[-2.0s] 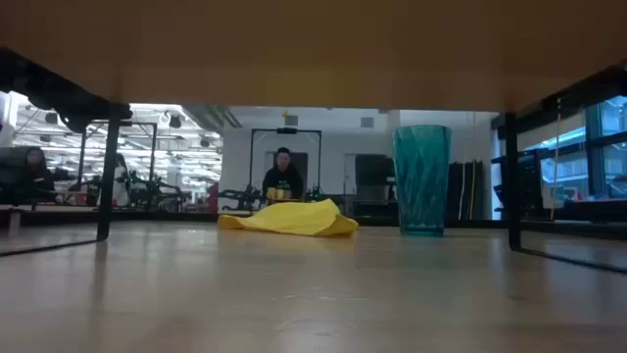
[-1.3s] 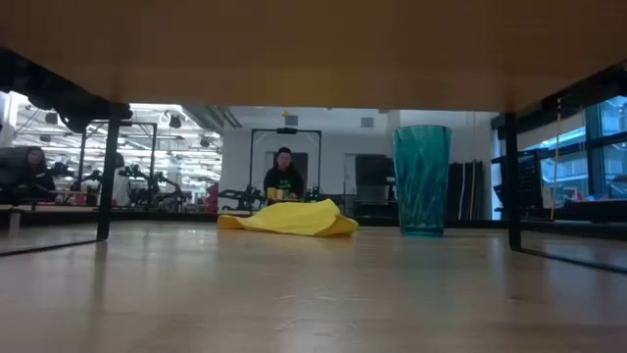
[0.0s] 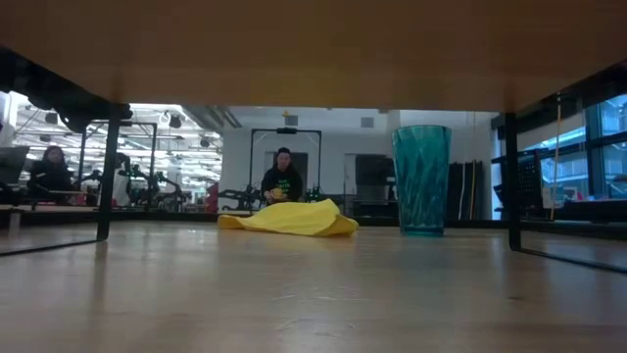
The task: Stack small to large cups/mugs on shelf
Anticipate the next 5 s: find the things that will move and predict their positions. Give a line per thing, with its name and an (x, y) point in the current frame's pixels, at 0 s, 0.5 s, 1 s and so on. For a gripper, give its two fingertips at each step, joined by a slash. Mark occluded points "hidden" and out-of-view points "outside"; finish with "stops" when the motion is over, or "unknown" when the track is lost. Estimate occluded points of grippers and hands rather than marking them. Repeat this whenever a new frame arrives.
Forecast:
right gripper: (492, 119)/(498, 123) outside outside outside outside outside outside outside (437, 118)/(451, 126) (431, 148)/(445, 153) (436, 153)/(443, 155)

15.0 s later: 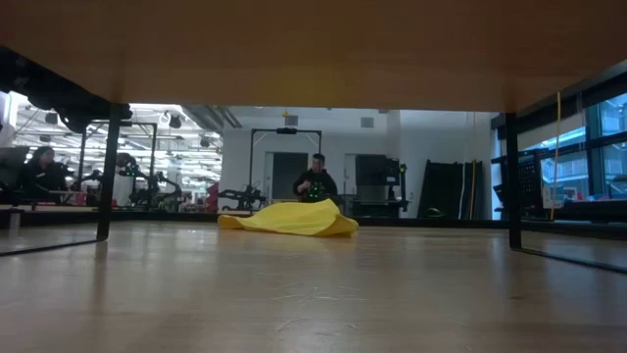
orange mug: hidden hidden hidden hidden hidden hidden (612, 188) (552, 181) (506, 175) (471, 171) (439, 161)
right gripper: outside outside outside outside outside outside outside (580, 160)/(592, 165) (545, 158)/(555, 164) (505, 157)/(515, 163) (472, 151)/(482, 158)

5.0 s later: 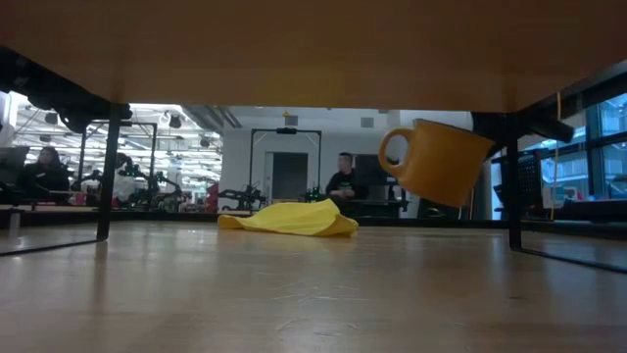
orange mug: (439, 161) (415, 128) (393, 122) (360, 121) (356, 118) (357, 119) (357, 119) (356, 119) (354, 117) stops
left gripper: (132, 115)/(127, 117) (132, 115)/(127, 117) (132, 115)/(127, 117) (133, 114)/(128, 116) (134, 113)/(129, 116) (134, 113)/(129, 116) (153, 85)/(147, 88) outside outside outside outside
right gripper: (472, 151)/(482, 158) (446, 122)/(456, 127) (420, 112)/(430, 118) (388, 108)/(397, 114) (385, 105)/(393, 111) (386, 107)/(395, 113) (386, 107)/(395, 113) (385, 108)/(394, 114) (383, 108)/(392, 114) stops

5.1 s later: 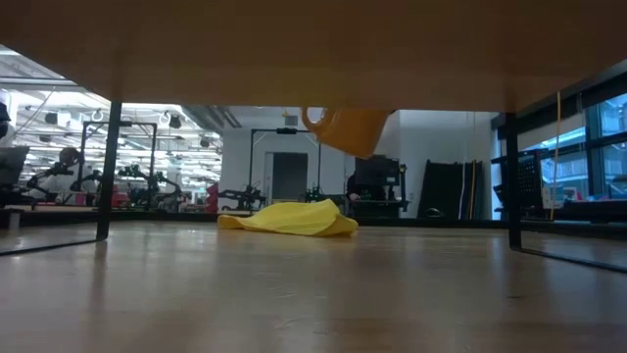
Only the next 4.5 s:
left gripper: outside outside outside outside outside (313, 102)/(300, 115) (315, 102)/(302, 115) (316, 101)/(303, 112) (320, 105)/(309, 113) (323, 115)/(317, 120)

